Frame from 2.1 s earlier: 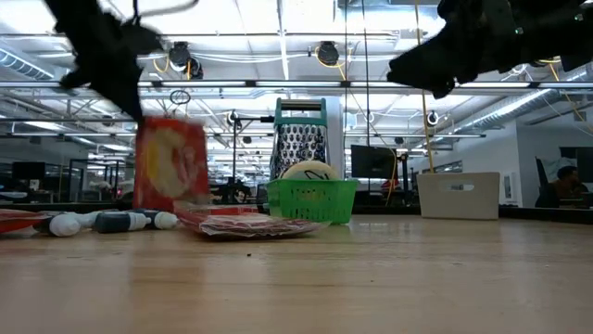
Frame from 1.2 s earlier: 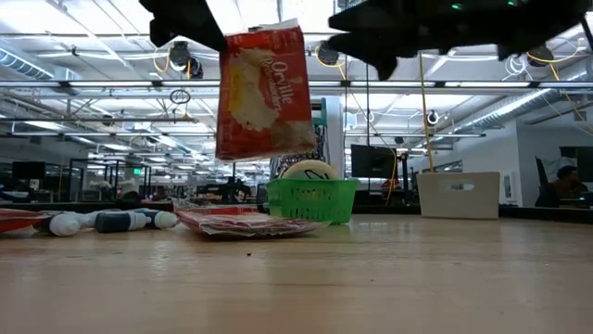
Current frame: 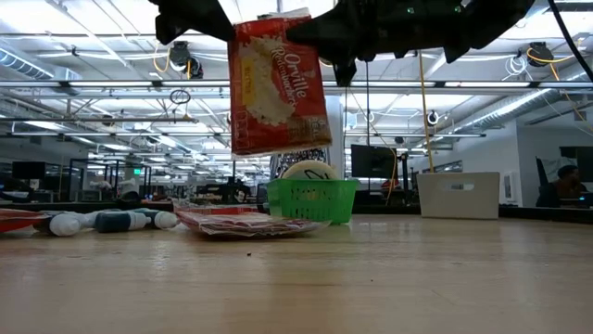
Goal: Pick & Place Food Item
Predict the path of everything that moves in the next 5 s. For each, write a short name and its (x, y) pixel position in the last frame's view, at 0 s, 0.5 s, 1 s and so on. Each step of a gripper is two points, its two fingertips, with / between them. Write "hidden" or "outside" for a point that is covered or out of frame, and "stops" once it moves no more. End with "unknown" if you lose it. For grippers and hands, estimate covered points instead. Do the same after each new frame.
red popcorn bag: (279, 85) (291, 85) (342, 75) (385, 98) (413, 119) (439, 126) (444, 147) (445, 168) (450, 171) (459, 171) (459, 179)
robot's left gripper: (234, 40)/(235, 38) outside outside (162, 20)/(162, 4) (160, 22)/(159, 6) (151, 34)/(147, 19) (138, 30)/(132, 12) stops
robot's right gripper: (291, 33)/(290, 34) (295, 28)/(295, 29) (357, 39)/(357, 40) (393, 55)/(393, 56) (415, 90)/(416, 90) (440, 95)/(440, 95) (446, 130)/(447, 130) (445, 141)/(446, 142) (446, 143)/(452, 144) (431, 101)/(442, 106) (425, 51)/(425, 65)

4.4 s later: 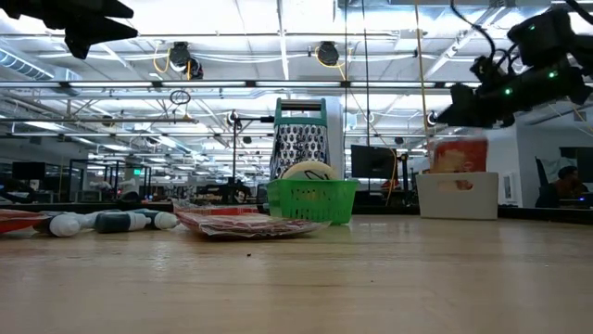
red popcorn bag: (459, 170) (459, 178) (460, 185) (461, 193) (464, 193) (468, 192) (468, 193) hidden hidden hidden hidden
robot's right gripper: (435, 117)/(447, 120) (426, 47)/(427, 60) (422, 116)/(432, 121) (461, 184)/(474, 178) (456, 196)/(468, 191) (454, 174)/(458, 172) (470, 181)/(470, 181) (461, 189)/(461, 189) (457, 169)/(457, 169) (441, 185)/(441, 185) (415, 184)/(415, 184)

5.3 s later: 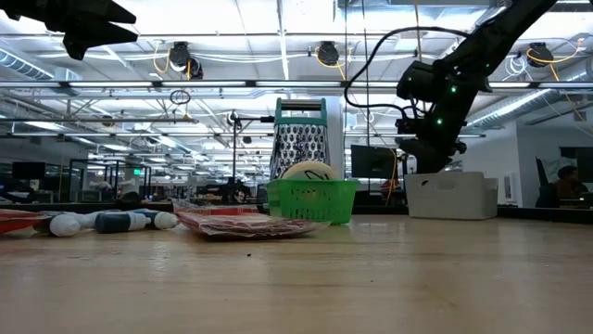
red popcorn bag: (7, 221) (7, 221) (7, 221) (7, 221) (7, 221) (6, 219) (4, 214) (7, 191) (83, 145) (193, 112) (231, 120)
blue bottle with white cap: (121, 222) (121, 222) (121, 222) (121, 222) (121, 222) (121, 222) (121, 222) (121, 222) (128, 222) (133, 223) (133, 223)
robot's left gripper: (139, 37)/(137, 21) (139, 36)/(137, 20) (137, 41)/(135, 22) (19, 131)/(17, 102) outside outside outside outside (77, 99)/(77, 99) (190, 70)/(190, 70) (229, 89)/(229, 89)
robot's right gripper: (420, 182)/(420, 182) (402, 132)/(402, 132) (371, 92)/(371, 92) (366, 93)/(366, 93) (367, 94)/(367, 94) (367, 95)/(367, 95) (367, 95)/(367, 95) (367, 95)/(367, 95) (365, 86)/(365, 86) (331, 69)/(332, 74) (266, 51)/(271, 72)

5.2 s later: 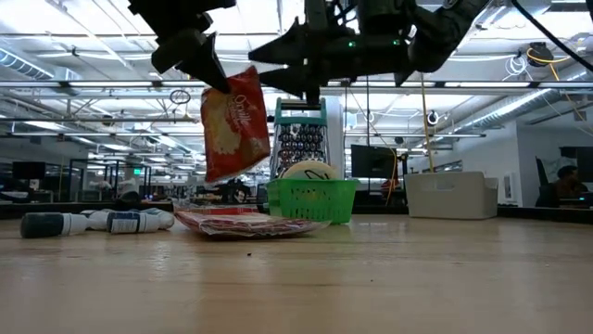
red popcorn bag: (234, 126) (241, 127) (247, 127) (254, 122) (267, 96) (305, 87) (362, 90) (402, 99) (416, 113) (428, 118) (439, 123)
robot's left gripper: (230, 90)/(230, 90) (233, 88)/(233, 88) (239, 86)/(239, 86) (239, 85)/(239, 86) (193, 1)/outside (156, 4)/outside (155, 18)/(153, 3) stops
robot's right gripper: (253, 55)/(258, 76) (251, 64)/(255, 81) (252, 72)/(255, 82) (254, 80)/(254, 81) (260, 65)/(260, 65) (324, 47)/(325, 48) (386, 50)/(386, 51) (409, 60)/(410, 61) (423, 79)/(423, 79) (432, 82)/(433, 82) (445, 77)/(445, 77)

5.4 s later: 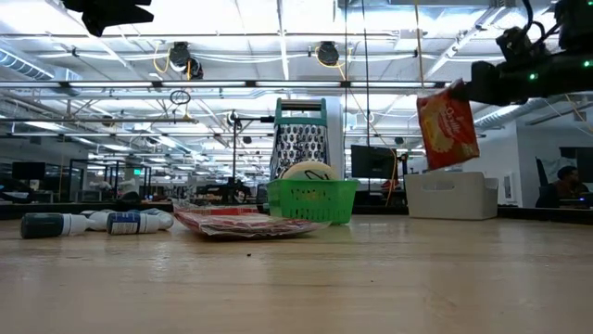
red popcorn bag: (448, 127) (445, 126) (444, 147) (444, 161) (446, 167) (450, 172) hidden hidden hidden hidden hidden
robot's left gripper: (155, 18)/(153, 3) (155, 18)/(153, 3) (155, 18)/(153, 3) (155, 18)/(153, 3) (155, 18)/(153, 3) (155, 19)/(153, 3) (155, 18)/(153, 3) (155, 18)/(153, 3) (155, 18)/(153, 3) (155, 18)/(153, 3) (164, 15)/outside
robot's right gripper: (451, 92)/(452, 93) (450, 109)/(450, 109) (447, 134)/(447, 134) (447, 152)/(448, 153) (450, 155)/(454, 155) (450, 151)/(462, 147) (442, 119)/(456, 118) (428, 92)/(431, 103) (427, 87)/(428, 99) (426, 91)/(427, 104) (424, 100)/(424, 113)

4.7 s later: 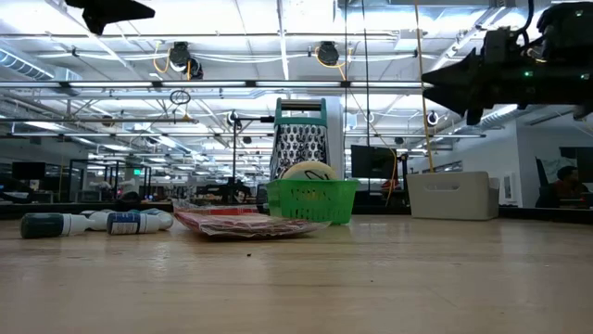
dark green bottle with white cap: (55, 225) (55, 225) (55, 225) (55, 225) (61, 224) (91, 197) (157, 143) (234, 90) (248, 88) stops
robot's left gripper: (157, 14)/outside (163, 41)/(157, 22) (101, 166)/(86, 158) (36, 236)/(30, 225) (61, 237)/(61, 233) (74, 233)/(71, 232) (170, 136)/(167, 137) (246, 88)/(245, 92) (251, 89)/(251, 94) stops
robot's right gripper: (425, 96)/(425, 109) (424, 100)/(424, 112) (424, 100)/(424, 113) (424, 101)/(424, 113) (424, 101)/(424, 113) (424, 101)/(424, 113) (417, 92)/(416, 107) (351, 89)/(355, 107) (284, 65)/(289, 86) (256, 65)/(260, 87) (257, 73)/(260, 88)

